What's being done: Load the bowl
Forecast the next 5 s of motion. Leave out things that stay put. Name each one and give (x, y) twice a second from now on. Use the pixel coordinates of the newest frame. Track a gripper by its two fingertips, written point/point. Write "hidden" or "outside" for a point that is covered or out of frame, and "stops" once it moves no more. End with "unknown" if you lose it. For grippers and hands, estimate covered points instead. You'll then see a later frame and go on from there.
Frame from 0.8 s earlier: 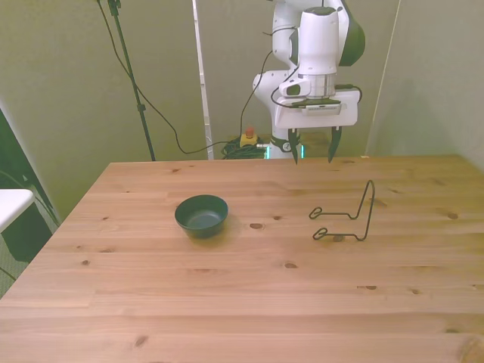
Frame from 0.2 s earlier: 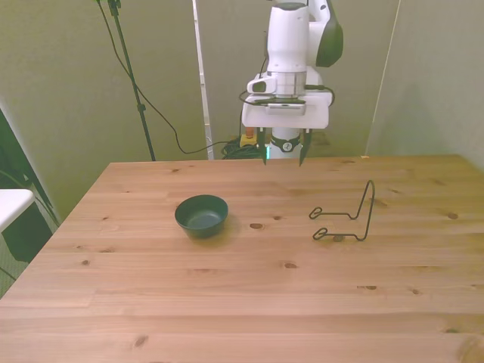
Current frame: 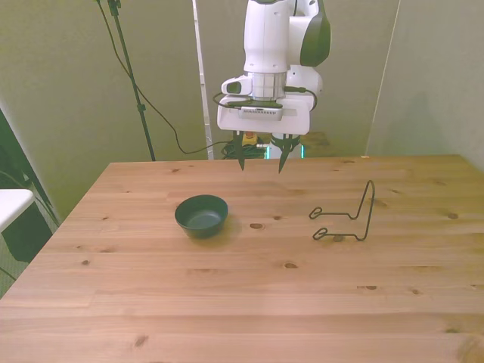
dark green bowl: (201, 216) (201, 216) (201, 216) (201, 216) (201, 216) (201, 216) (201, 216) (201, 216) (202, 216) (221, 203) (270, 186)
gripper: (245, 166)/(278, 169) (214, 177)/(248, 184) (206, 198)/(240, 204) (214, 207)/(248, 212) (215, 218)/(248, 224) (216, 217)/(248, 224) (217, 214)/(243, 221) (223, 216)/(233, 219) (227, 219)/(227, 219) (247, 202)/(247, 202) (298, 171)/(298, 171)

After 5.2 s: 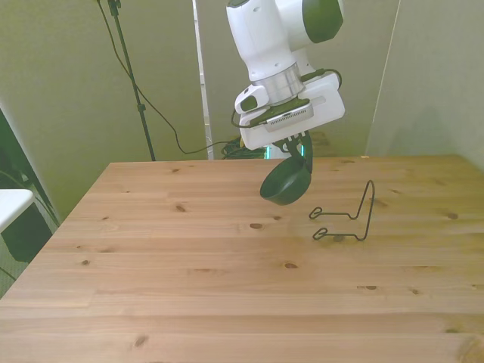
dark green bowl: (286, 181) (303, 183) (317, 182) (326, 177) (334, 185) (349, 194) (346, 198) (342, 203) (340, 205) stops
gripper: (306, 169)/(306, 169) (331, 159)/(331, 159) (331, 166)/(331, 166) (341, 161)/(341, 161) (347, 170)/(347, 170) (365, 177)/(365, 177) (362, 183)/(362, 183) (358, 188)/(358, 187) (358, 191)/(358, 191) stops

